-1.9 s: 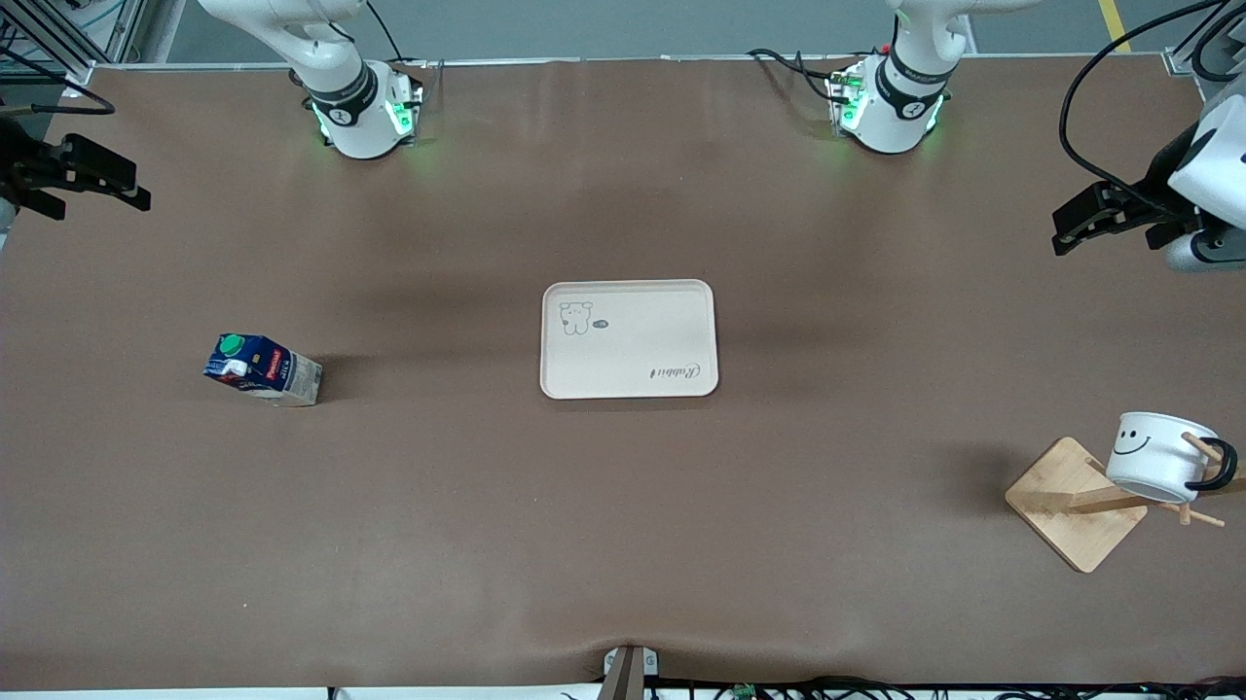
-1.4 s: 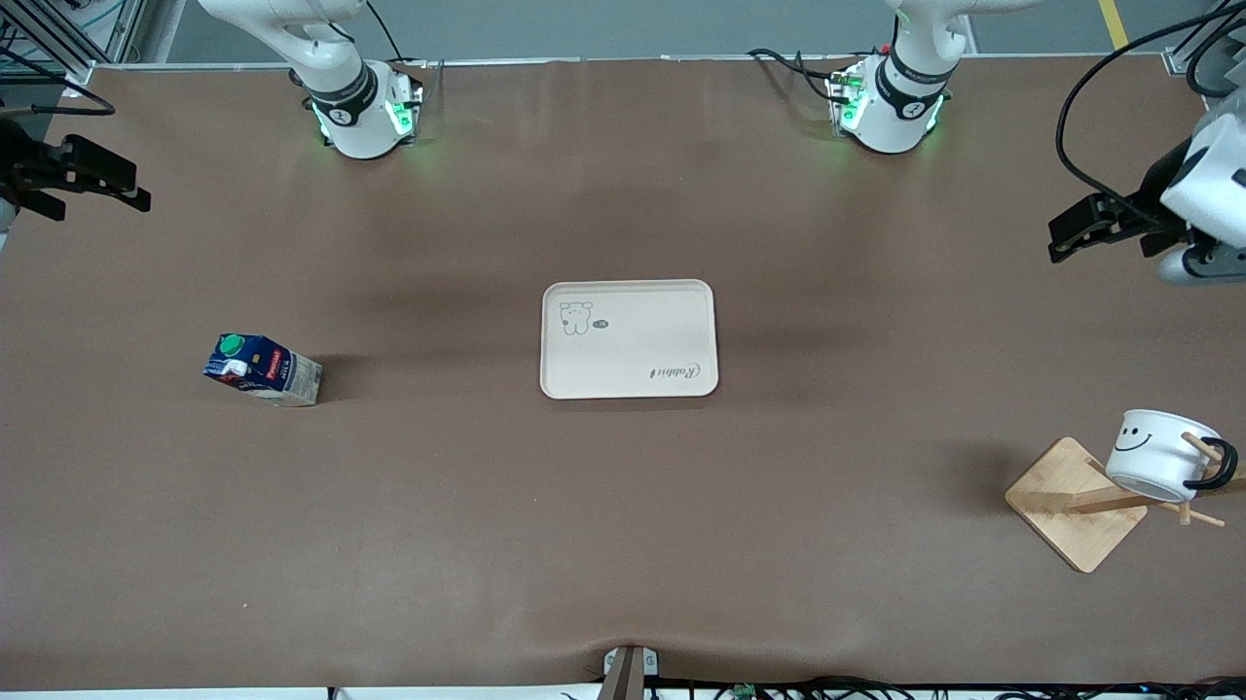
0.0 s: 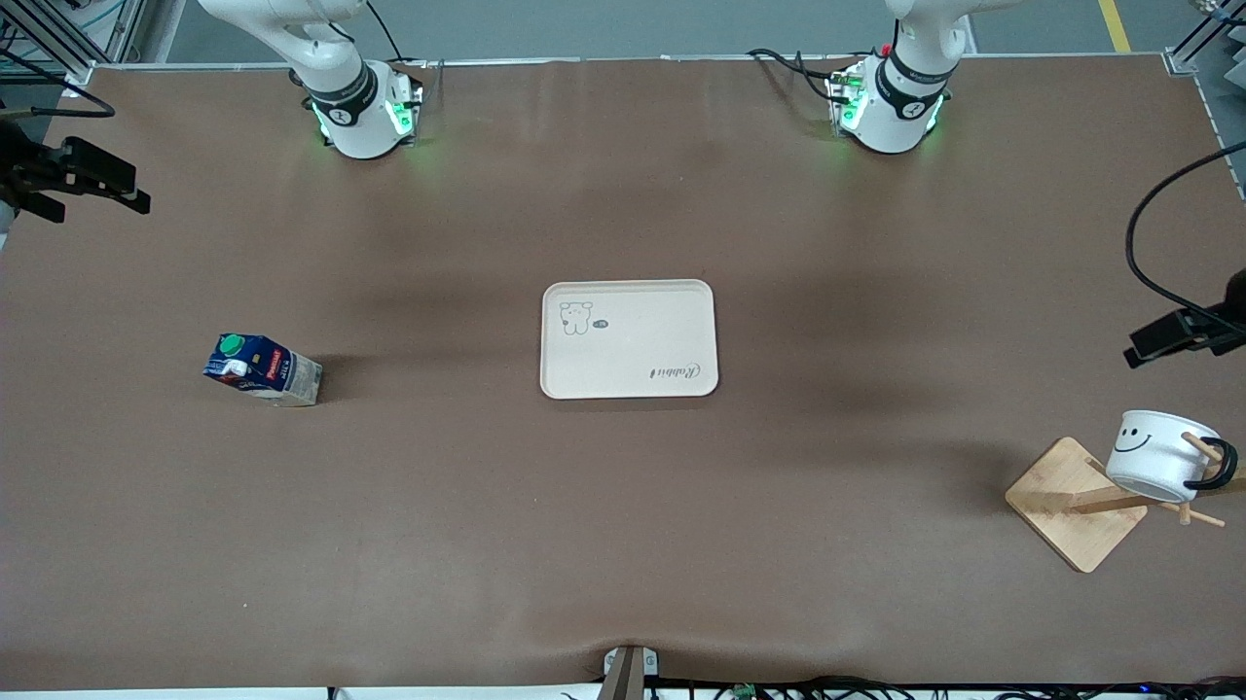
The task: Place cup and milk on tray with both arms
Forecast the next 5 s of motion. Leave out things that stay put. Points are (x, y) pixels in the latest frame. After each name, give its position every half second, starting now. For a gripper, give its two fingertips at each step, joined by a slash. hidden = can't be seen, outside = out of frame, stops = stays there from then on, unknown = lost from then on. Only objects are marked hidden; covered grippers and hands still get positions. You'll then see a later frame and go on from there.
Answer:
white smiley cup: (1164, 457) (1164, 457) (1164, 457) (1164, 463) (1162, 468) (1157, 468) (1135, 452) (1090, 419) (1007, 396) (849, 366) hidden
robot's left gripper: (1131, 358)/(1207, 346) (1142, 403)/(1195, 383) (1112, 440)/(1155, 419) (1109, 454)/(1146, 435) (1114, 454)/(1123, 450) (1106, 457)/(1112, 455) (1086, 434)/(1092, 433) (1057, 400)/(1063, 399) (975, 367)/(982, 367) (823, 338)/(829, 338) (700, 318)/(705, 317)
robot's right gripper: (68, 215)/(146, 206) (68, 217)/(146, 208) (68, 219)/(147, 210) (96, 245)/(170, 237) (109, 269)/(181, 262) (136, 298)/(204, 292) (152, 311)/(218, 306) (161, 319)/(226, 314) (162, 337)/(227, 333) (165, 351)/(226, 348) (181, 353)/(241, 349)

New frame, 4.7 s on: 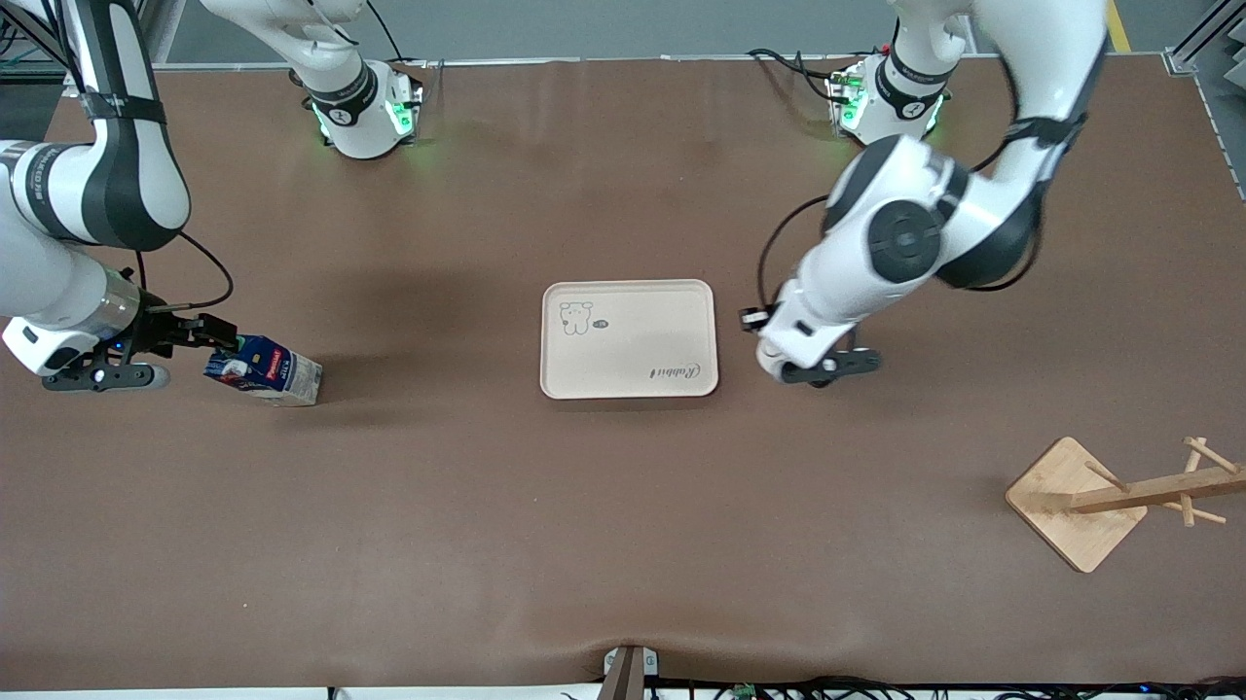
blue and white milk carton: (263, 369) (263, 369) (263, 369) (264, 364) (267, 349) (308, 333) (407, 322) (483, 322) (533, 326) (582, 330) (585, 329)
white smiley cup: (785, 354) hidden hidden hidden (681, 305) stops
robot's left gripper: (760, 327)/(765, 326) (673, 311)/(678, 310) (658, 305)/(663, 304) (654, 300)/(658, 299) (648, 305)/(667, 298) (643, 333)/(696, 314) (778, 363)/(842, 341) (954, 391)/(1016, 363) (1009, 371)/(1076, 346) (1021, 353)/(1091, 328) (1028, 322)/(1104, 296)
robot's right gripper: (171, 351)/(233, 347) (189, 356)/(248, 352) (206, 360)/(263, 356) (222, 362)/(263, 359) (222, 348)/(263, 344) (251, 331)/(294, 325) (375, 302)/(420, 301) (470, 295)/(513, 293) (547, 297)/(588, 298) (559, 314)/(598, 314) (554, 328)/(592, 329)

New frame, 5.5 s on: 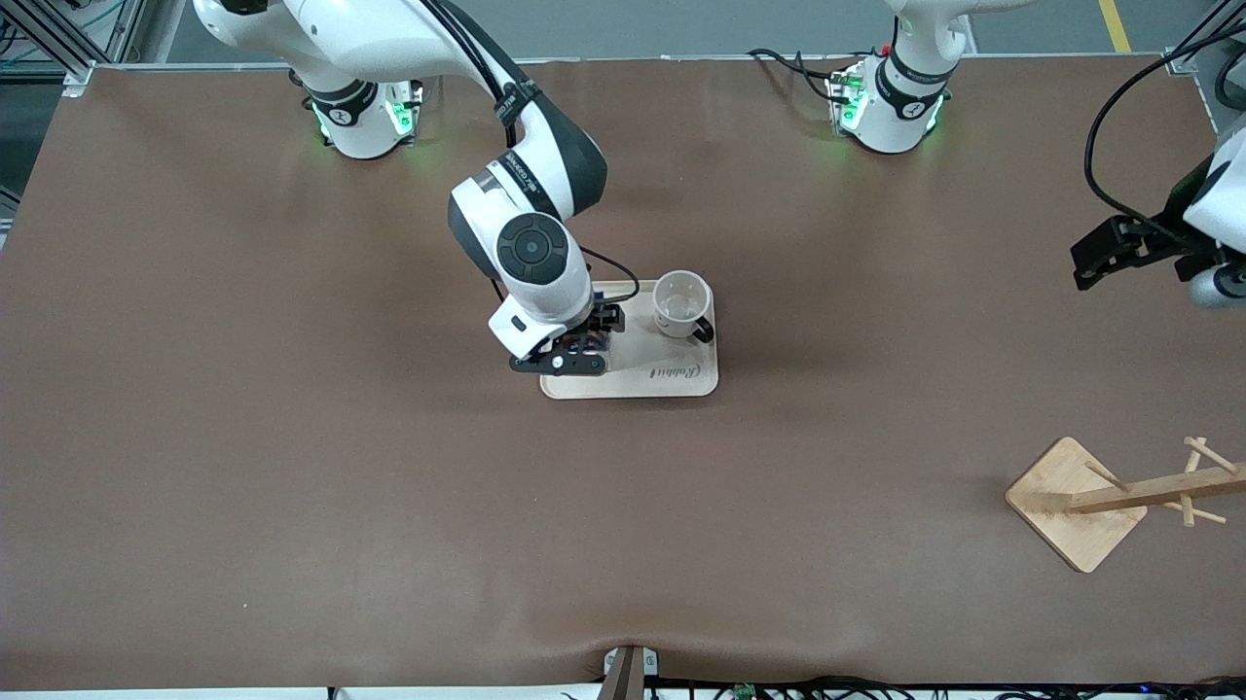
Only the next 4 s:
robot's left gripper: (1080, 282)/(1173, 273) (1087, 244)/(1175, 235) stops
robot's right gripper: (548, 328)/(603, 329) (548, 328)/(605, 329) (550, 329)/(608, 330) (531, 315)/(593, 317) (481, 322)/(547, 327) (387, 304)/(457, 317) (227, 298)/(302, 305) (113, 284)/(195, 280) (59, 284)/(142, 272)

